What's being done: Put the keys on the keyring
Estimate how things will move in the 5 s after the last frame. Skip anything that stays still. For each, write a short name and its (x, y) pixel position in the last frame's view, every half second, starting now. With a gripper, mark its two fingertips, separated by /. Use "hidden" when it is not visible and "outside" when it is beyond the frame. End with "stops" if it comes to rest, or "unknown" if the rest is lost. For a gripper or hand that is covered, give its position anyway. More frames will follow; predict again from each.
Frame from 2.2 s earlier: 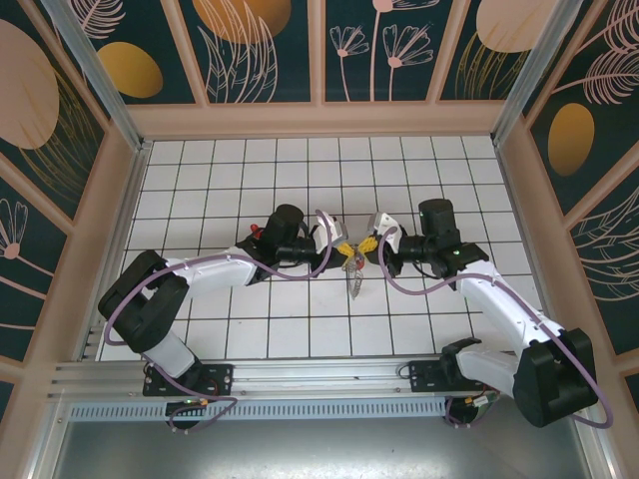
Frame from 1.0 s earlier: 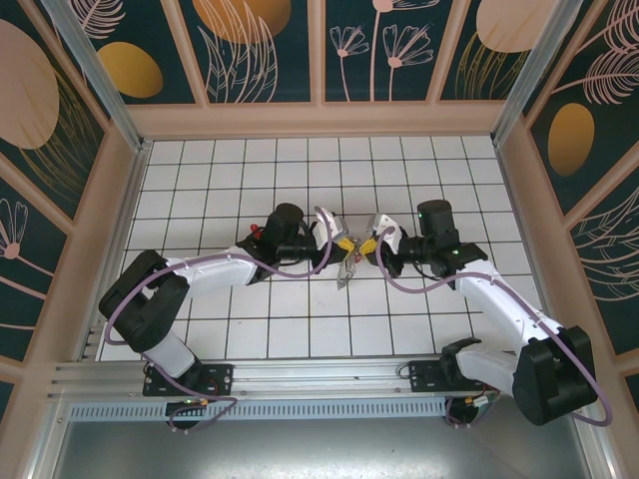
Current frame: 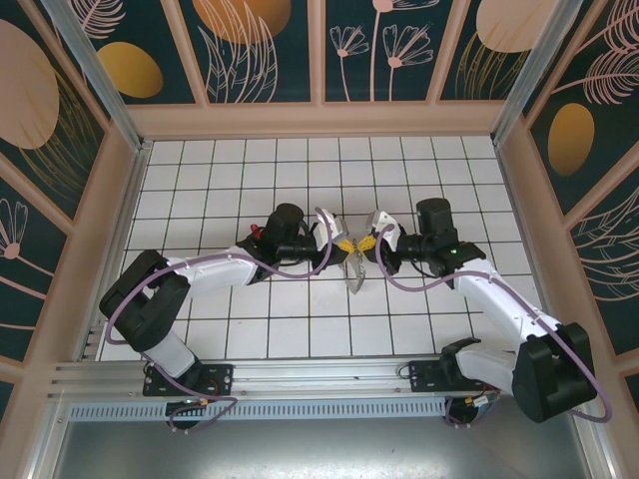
key with blue tag: (357, 249) (357, 250) (357, 251) (359, 252) (361, 255) (361, 259) stops
robot's right gripper: (359, 248)/(359, 247) (360, 246)/(360, 246) (360, 246)/(361, 245) (364, 242)/(364, 242) (363, 245)/(364, 242) (365, 245)/(368, 238) (362, 256)/(364, 248) (359, 257)/(360, 251) stops

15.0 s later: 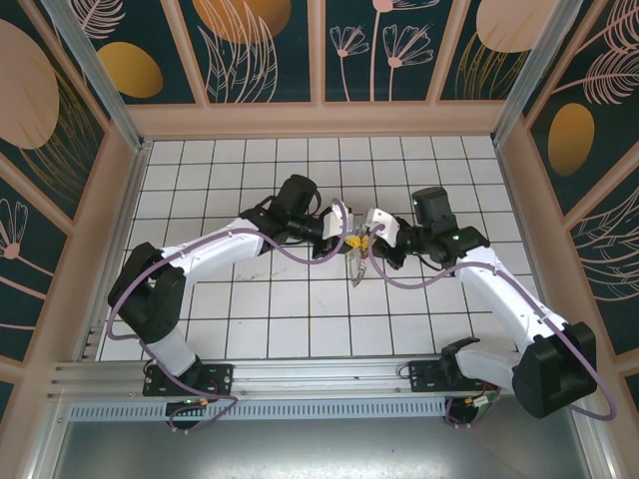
robot's left gripper: (359, 244)/(359, 245) (359, 249)/(359, 249) (363, 243)/(363, 243) (363, 239)/(363, 241) (359, 243)/(359, 244) (360, 250)/(360, 250) (357, 253)/(357, 253) (357, 253)/(357, 253) (356, 254)/(356, 254) (353, 247)/(354, 252) (334, 238)/(337, 245)
robot's right gripper: (363, 244)/(363, 244) (364, 250)/(365, 248) (366, 244)/(366, 243) (366, 241)/(367, 241) (363, 245)/(364, 242) (374, 244)/(378, 233) (373, 253)/(376, 242) (367, 260)/(369, 250) (366, 258)/(366, 256) (366, 255)/(366, 255) (361, 258)/(361, 258)

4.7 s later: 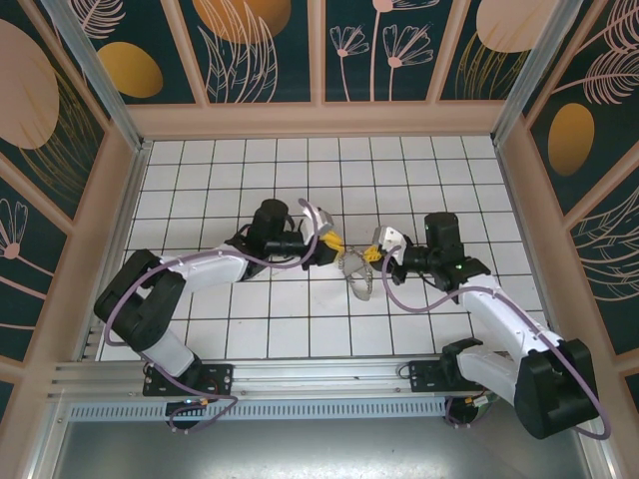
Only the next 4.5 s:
large metal keyring with small rings: (356, 273) (355, 257) (348, 251) (336, 260) (334, 263) (339, 262) (344, 262) stops
key with blue tag: (361, 259) (360, 246) (357, 244) (350, 262) (349, 274) (353, 271) (356, 267) stops
key with red tag: (360, 263) (360, 250) (357, 248) (354, 265) (355, 276) (358, 272) stops
robot's left gripper: (340, 241)/(343, 250) (336, 235)/(338, 242) (335, 230)/(340, 239) (327, 249)/(333, 258) (329, 239)/(335, 249) (342, 242)/(345, 252) (344, 253)/(346, 263) (350, 248)/(351, 256) (338, 243)/(341, 253) (344, 244)/(346, 254)
robot's right gripper: (364, 256)/(365, 256) (361, 249)/(361, 248) (351, 243)/(351, 243) (347, 258)/(347, 257) (353, 262)/(353, 262) (356, 263)/(357, 262) (361, 258)/(362, 258) stops

